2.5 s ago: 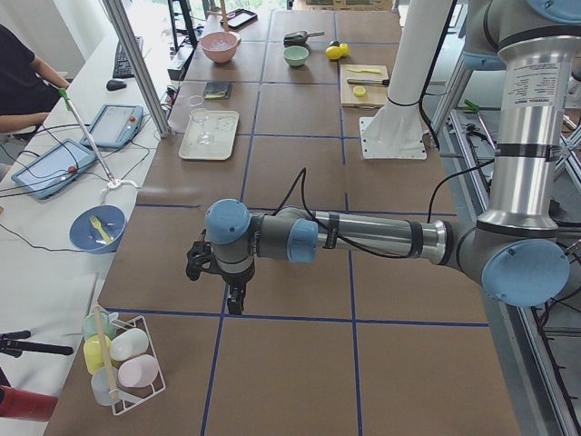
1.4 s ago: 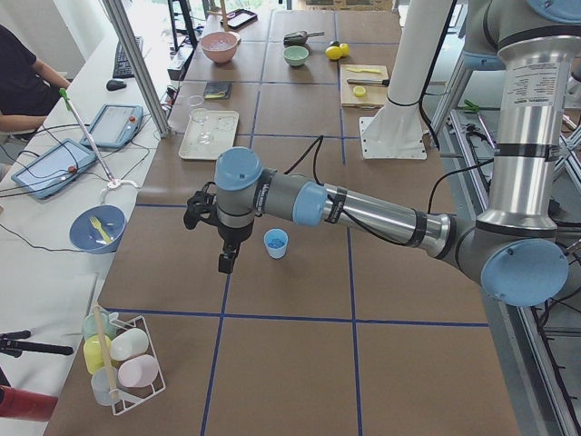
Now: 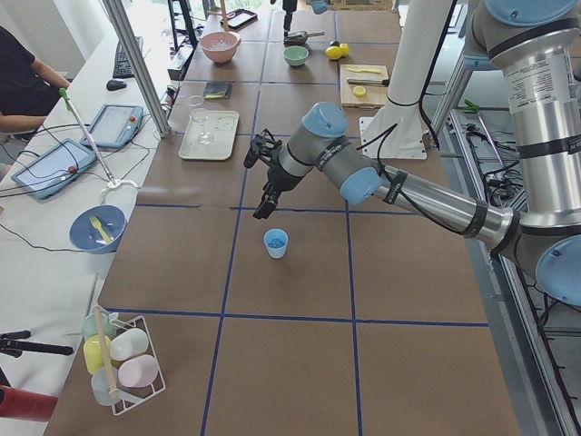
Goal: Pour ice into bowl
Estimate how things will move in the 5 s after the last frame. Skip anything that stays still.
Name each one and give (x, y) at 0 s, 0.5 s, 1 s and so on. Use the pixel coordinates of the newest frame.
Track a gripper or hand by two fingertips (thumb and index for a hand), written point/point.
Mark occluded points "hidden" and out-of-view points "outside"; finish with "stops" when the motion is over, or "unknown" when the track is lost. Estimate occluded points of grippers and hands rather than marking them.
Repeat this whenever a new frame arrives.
green bowl: (296, 55) (296, 55) (296, 55) (297, 55) (291, 55) (285, 55) (282, 59) (280, 67) (279, 74) (280, 81) (284, 88)
robot's left gripper: (256, 217)/(265, 193) (262, 215)/(270, 190) (267, 213)/(273, 188) (268, 213)/(273, 188) (276, 211)/(280, 187) (291, 219)/(292, 196) (298, 233)/(298, 211) (293, 250)/(293, 228) (285, 253)/(285, 230) (279, 254)/(278, 232) (276, 256)/(276, 235)
robot's right gripper: (287, 38)/(289, 32) (292, 52)/(294, 46) (296, 54)/(298, 48) (299, 52)/(299, 52) (298, 49)/(298, 49) (289, 51)/(289, 51) (286, 56)/(287, 56) (287, 63)/(287, 63) (285, 71)/(285, 70) (287, 76)/(287, 76) (291, 85)/(292, 85)

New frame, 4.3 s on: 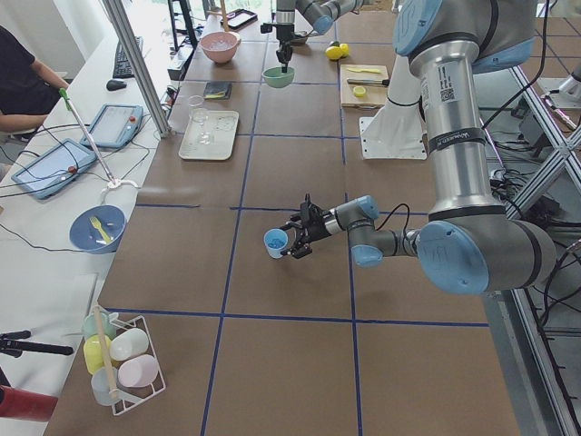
light blue cup: (276, 243) (276, 243) (276, 243) (274, 241) (270, 230) (267, 217) (267, 205) (267, 192) (272, 176) (277, 161) (282, 146)
green bowl: (278, 77) (282, 85) (286, 92) (289, 96) (295, 113) (296, 130) (292, 144) (289, 155) stops
robot's left gripper: (281, 253)/(280, 231) (277, 255)/(277, 233) (275, 257)/(275, 236) (271, 256)/(271, 240) (265, 242)/(267, 225) (261, 234)/(265, 219) (259, 217)/(264, 202) (259, 204)/(264, 190) (258, 187)/(263, 176) (265, 162)/(269, 155) (276, 154)/(280, 151)
robot's right gripper: (286, 73)/(286, 73) (289, 81)/(290, 81) (293, 88)/(293, 88) (295, 91)/(295, 91) (302, 107)/(303, 107) (300, 134)/(301, 134) (294, 146)/(294, 146) (288, 146)/(294, 140) (283, 123)/(292, 117) (286, 102)/(293, 96) (292, 95)/(296, 89)

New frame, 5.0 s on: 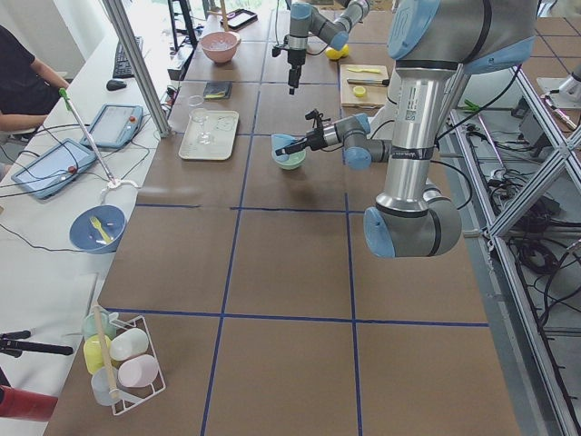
light blue cup: (282, 146) (283, 145) (284, 144) (283, 144) (282, 145) (282, 145) (282, 145) (283, 144) (283, 141) (277, 135) (271, 136)
robot's left gripper: (276, 154)/(280, 151) (277, 149)/(282, 153) (276, 143)/(281, 154) (275, 140)/(279, 154) (274, 139)/(277, 155) (274, 138)/(277, 155) (274, 138)/(277, 155) (274, 136)/(277, 152) (277, 135)/(283, 151) (273, 128)/(281, 141) (259, 131)/(270, 141)
robot's right gripper: (292, 95)/(296, 89) (293, 95)/(297, 89) (293, 95)/(297, 89) (293, 95)/(297, 90) (293, 95)/(297, 90) (293, 95)/(297, 90) (293, 95)/(297, 90) (293, 95)/(297, 90) (293, 96)/(297, 90) (296, 99)/(299, 93) (296, 119)/(299, 112)

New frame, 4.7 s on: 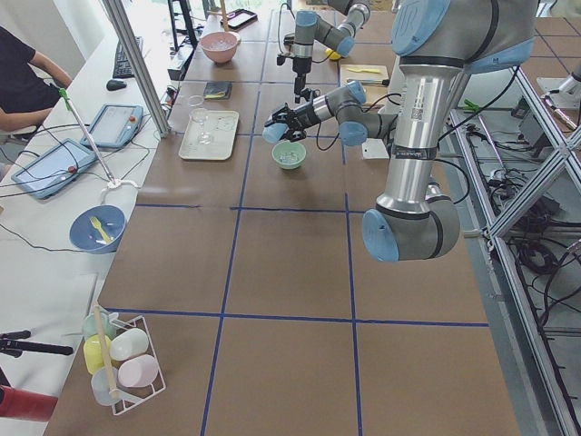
light blue cup: (275, 133) (268, 139) (261, 145) (253, 151) (254, 163) (257, 183) (261, 207) (265, 230) (267, 238) (269, 240) (271, 242)
green bowl: (289, 156) (289, 156) (289, 156) (289, 156) hidden hidden hidden (285, 88) (284, 71) (285, 67) (287, 63)
robot's left gripper: (266, 127)/(275, 140) (256, 134)/(267, 143) (248, 146)/(261, 150) (245, 156)/(257, 158) (245, 168)/(257, 170) (248, 189)/(260, 188) (258, 216)/(268, 208) (262, 243)/(268, 228) (263, 250)/(267, 235) (266, 251)/(269, 235) (267, 254)/(270, 238)
robot's right gripper: (297, 104)/(301, 98) (293, 130)/(297, 122) (287, 150)/(291, 141) (289, 156)/(292, 148) (292, 152)/(293, 151) (288, 138)/(288, 138) (288, 109)/(288, 108) (287, 85)/(287, 85) (285, 68)/(285, 68) (286, 60)/(286, 59) (287, 58)/(287, 58)

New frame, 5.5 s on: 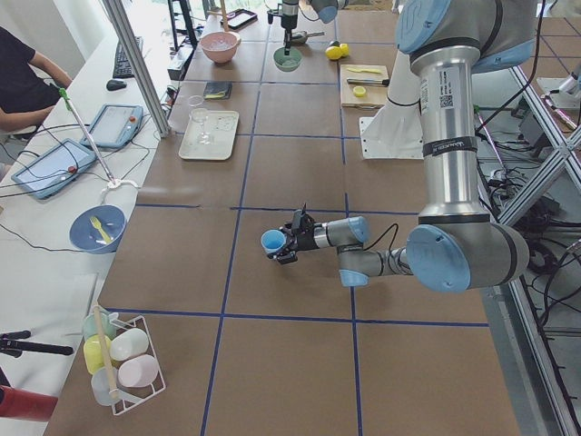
green bowl: (288, 59) (291, 58) (293, 57) (295, 53) (296, 50) (296, 54) stops
robot's left gripper: (268, 255)/(273, 234) (268, 253)/(274, 232) (270, 241)/(278, 221) (259, 235)/(270, 216) (249, 228)/(263, 210) (246, 224)/(262, 205) (244, 225)/(261, 205) (245, 228)/(261, 208) (237, 236)/(255, 217) (221, 239)/(241, 220) (231, 258)/(250, 235)
robot's right gripper: (288, 56)/(288, 56) (290, 55)/(290, 55) (294, 54)/(294, 54) (297, 48)/(297, 48) (297, 47)/(297, 47) (295, 51)/(295, 51) (296, 54)/(296, 53) (292, 48)/(292, 43) (290, 40)/(289, 34) (289, 21)/(287, 13) (295, 5)/outside

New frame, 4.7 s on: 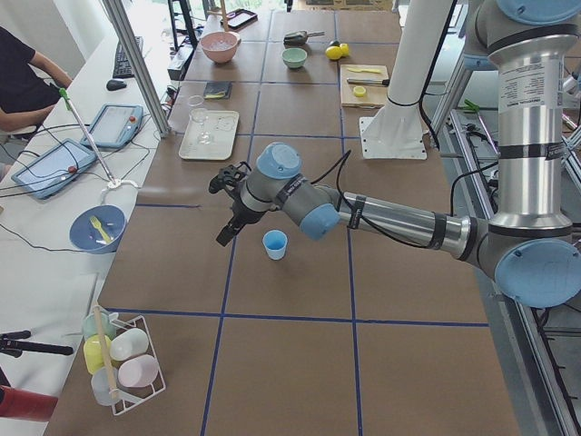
human hand on the right: (68, 85)/(73, 86) (68, 85)/(73, 86) (68, 85)/(73, 86) (68, 85)/(73, 86) (64, 87)/(69, 88) (60, 88)/(65, 90) stops
robot's left gripper: (223, 244)/(243, 224) (237, 267)/(254, 242) (249, 292)/(263, 264) (251, 303)/(262, 272) (250, 307)/(259, 274) (252, 314)/(261, 281) stops
robot's right gripper: (291, 13)/(288, 5) (296, 3)/outside stops

